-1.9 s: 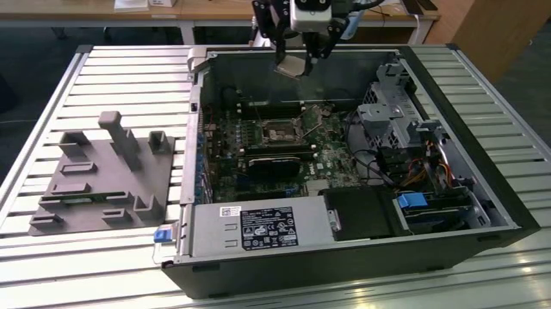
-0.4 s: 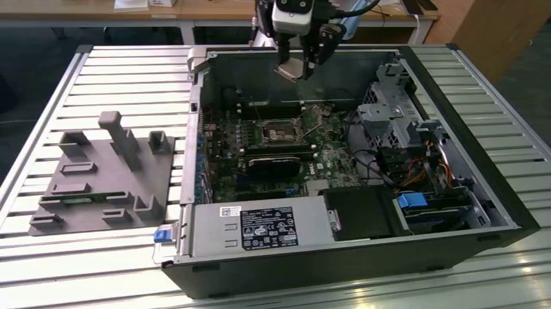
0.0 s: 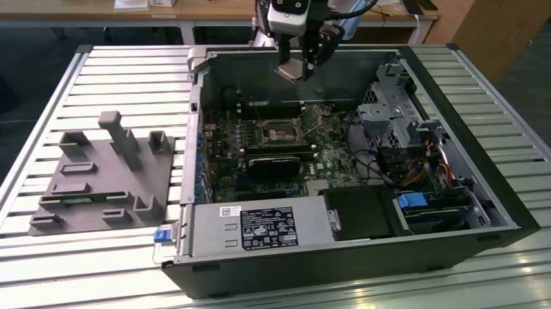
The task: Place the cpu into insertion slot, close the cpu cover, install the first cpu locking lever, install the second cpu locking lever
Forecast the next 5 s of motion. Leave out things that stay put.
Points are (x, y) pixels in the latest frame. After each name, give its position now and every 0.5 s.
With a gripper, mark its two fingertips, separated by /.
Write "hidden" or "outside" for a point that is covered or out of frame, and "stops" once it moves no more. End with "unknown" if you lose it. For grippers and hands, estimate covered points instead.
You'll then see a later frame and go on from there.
silver CPU chip: (291, 70) (291, 72) (291, 73) (291, 75) (291, 77) (290, 78) (290, 80) (290, 83) (289, 86) (289, 89) (288, 92)
gripper: (303, 87)/(284, 74) (303, 88)/(285, 74) (302, 90)/(286, 76) (301, 92)/(286, 77) (300, 94)/(286, 79) (299, 96)/(286, 81) (298, 99)/(286, 83) (297, 101)/(287, 85) (296, 103)/(287, 87) (294, 106)/(288, 90) (293, 110)/(287, 93)

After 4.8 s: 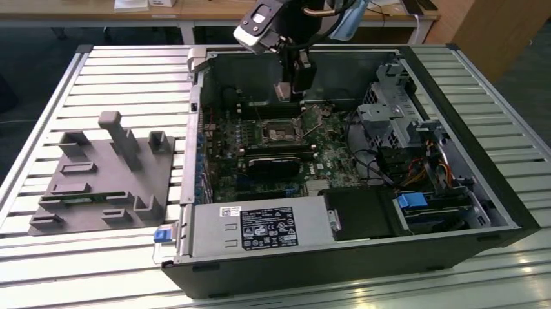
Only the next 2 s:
silver CPU chip: (288, 91) (288, 94) (287, 97) (286, 100) (286, 102)

